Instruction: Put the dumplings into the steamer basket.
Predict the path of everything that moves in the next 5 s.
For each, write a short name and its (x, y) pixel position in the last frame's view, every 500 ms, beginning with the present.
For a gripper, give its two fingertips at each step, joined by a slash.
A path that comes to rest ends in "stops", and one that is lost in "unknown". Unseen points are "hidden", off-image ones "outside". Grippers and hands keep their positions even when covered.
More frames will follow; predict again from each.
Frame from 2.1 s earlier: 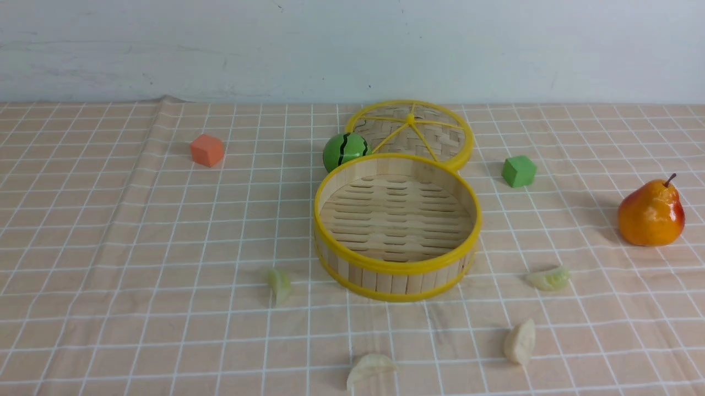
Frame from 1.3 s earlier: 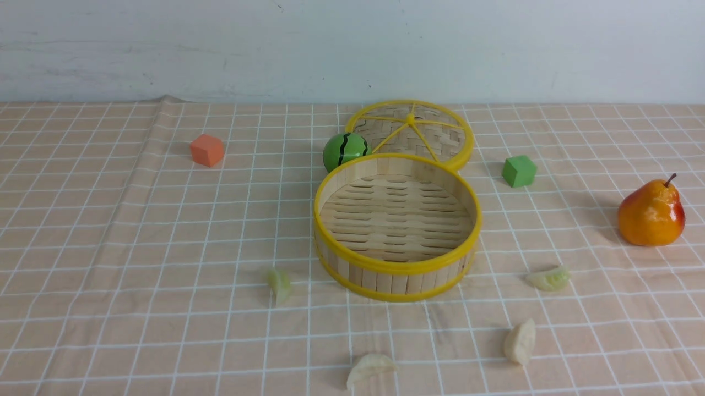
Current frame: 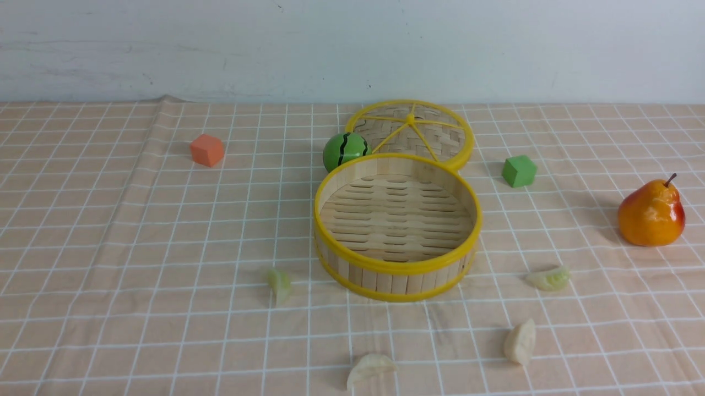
pale green dumpling: (280, 286) (280, 286) (280, 286) (280, 286) (280, 286) (280, 286) (285, 241) (370, 198) (414, 193) (418, 201) (422, 209)
robot's left gripper: outside outside/(32, 381) (4, 315)/(8, 307) (63, 305)/(63, 305) (198, 258)/(239, 261) (258, 284)/(301, 283) (268, 279)/(285, 280) (398, 167)/(416, 171) (420, 200)/(436, 203) (404, 192)/(435, 198) (359, 138)/(398, 153)
robot's right gripper: outside outside outside (651, 341)/(651, 340) (642, 378)/(643, 378) (641, 376)/(643, 374) (639, 371)/(641, 369) (630, 366)/(633, 363) (629, 368)/(635, 364) (623, 359)/(630, 353) (621, 351)/(630, 345)

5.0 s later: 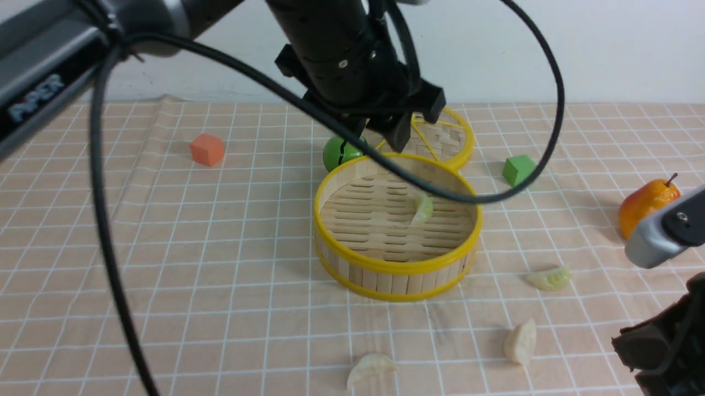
white dumpling: (369, 370) (369, 370) (369, 370) (374, 336) (386, 202) (352, 210) (364, 209) stops
white dumpling: (521, 341) (521, 341) (521, 341) (521, 341) (521, 341) (521, 341) (521, 341) (521, 343) (525, 349) (503, 296) (443, 215)
robot's left gripper: (364, 129)/(403, 143) (355, 315)/(373, 351) (372, 343)/(388, 375) (374, 349)/(384, 363) (386, 167)/(402, 173) (345, 203)/(361, 205) (323, 186)/(357, 192) outside (108, 16)/(109, 16) outside outside
robot's right gripper: (619, 350)/(628, 343) (685, 355)/(695, 348) outside outside outside outside (678, 390)/(694, 382) (529, 318)/(576, 312) (499, 342)/(539, 341) (502, 290)/(526, 287) (394, 203)/(415, 200)

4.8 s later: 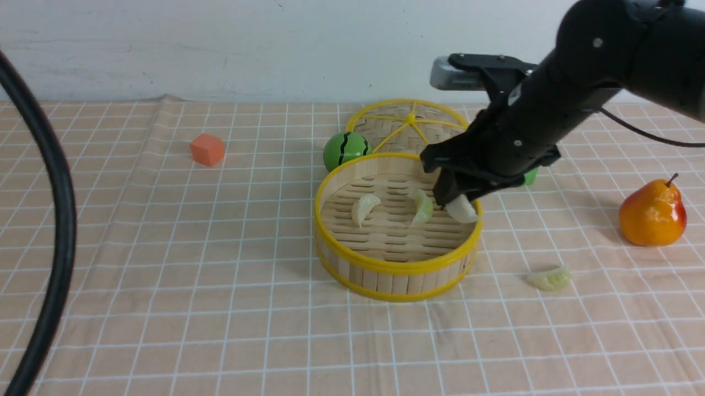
white dumpling: (459, 207) (420, 228) (388, 245) stops
pale green dumpling: (550, 279) (550, 279) (550, 279) (550, 279) (552, 280) (506, 249) (460, 217) (430, 223) (419, 242) stops
robot's left gripper: outside outside outside (172, 224)/(172, 224) (230, 243)/(230, 243) (234, 245)/(235, 246) (231, 253)/(232, 254) (219, 259)/(221, 260) (121, 319)/(123, 321) outside outside
robot's right gripper: (439, 198)/(461, 196) (368, 236)/(387, 230) (382, 205)/(418, 184) (540, 226)/(562, 199) (544, 282)/(548, 259) (550, 289)/(551, 275) (486, 202)/(495, 191) (406, 235)/(417, 225) (415, 196)/(437, 178) (500, 96)/(500, 96) (698, 158)/(699, 156)

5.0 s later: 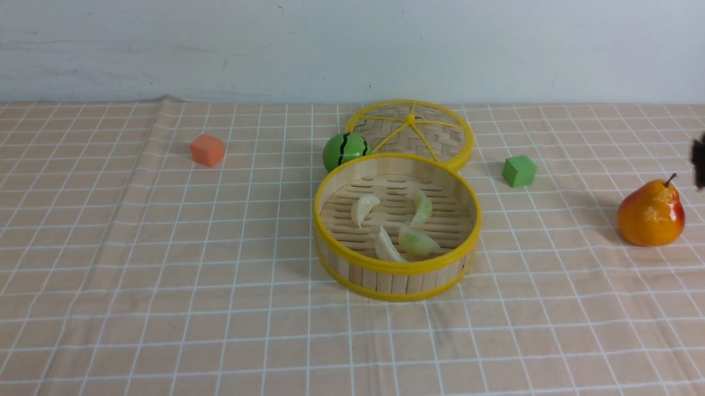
robot's right gripper: (698, 158)/(699, 156) outside outside outside outside stops

